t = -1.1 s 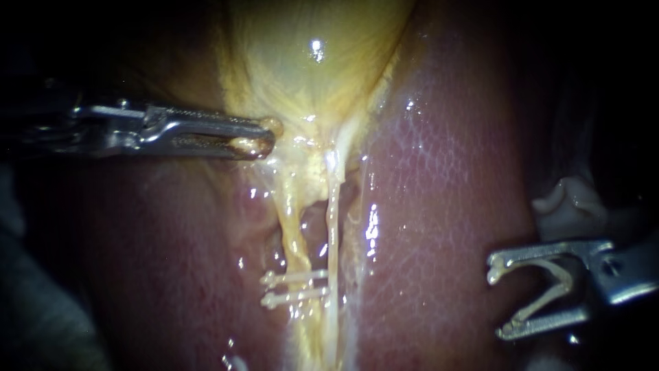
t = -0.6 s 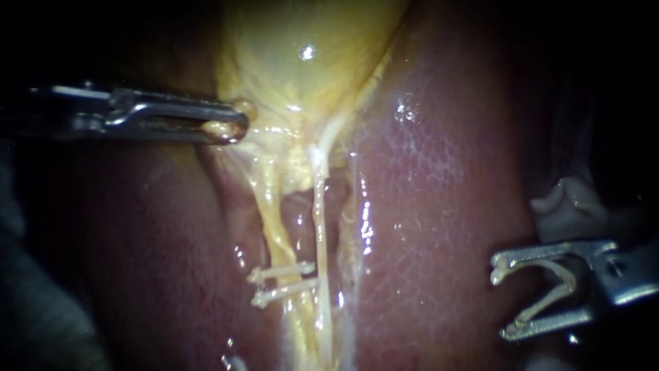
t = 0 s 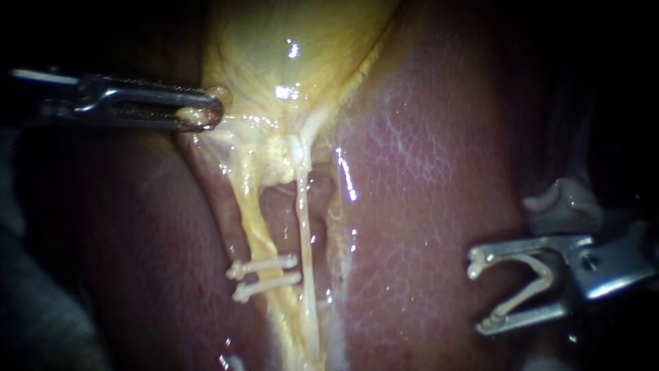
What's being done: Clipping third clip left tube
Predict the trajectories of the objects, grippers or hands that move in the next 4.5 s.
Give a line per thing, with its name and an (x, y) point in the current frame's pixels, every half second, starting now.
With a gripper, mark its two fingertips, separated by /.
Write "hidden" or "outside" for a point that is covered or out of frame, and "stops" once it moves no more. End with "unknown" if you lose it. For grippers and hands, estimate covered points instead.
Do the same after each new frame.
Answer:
white surgical clip: (513, 285) (418, 254) (365, 233) (324, 232) (307, 225) (301, 224) (292, 223) (268, 225) (247, 224) (241, 211)
right gripper: (468, 254)/(477, 329) (379, 221)/(375, 294) (332, 205)/(323, 274) (295, 209)/(279, 269) (278, 208)/(264, 257) (271, 210)/(260, 251) (260, 212)/(252, 247) (235, 214)/(228, 248) (213, 215)/(208, 245) (205, 208)/(203, 223)

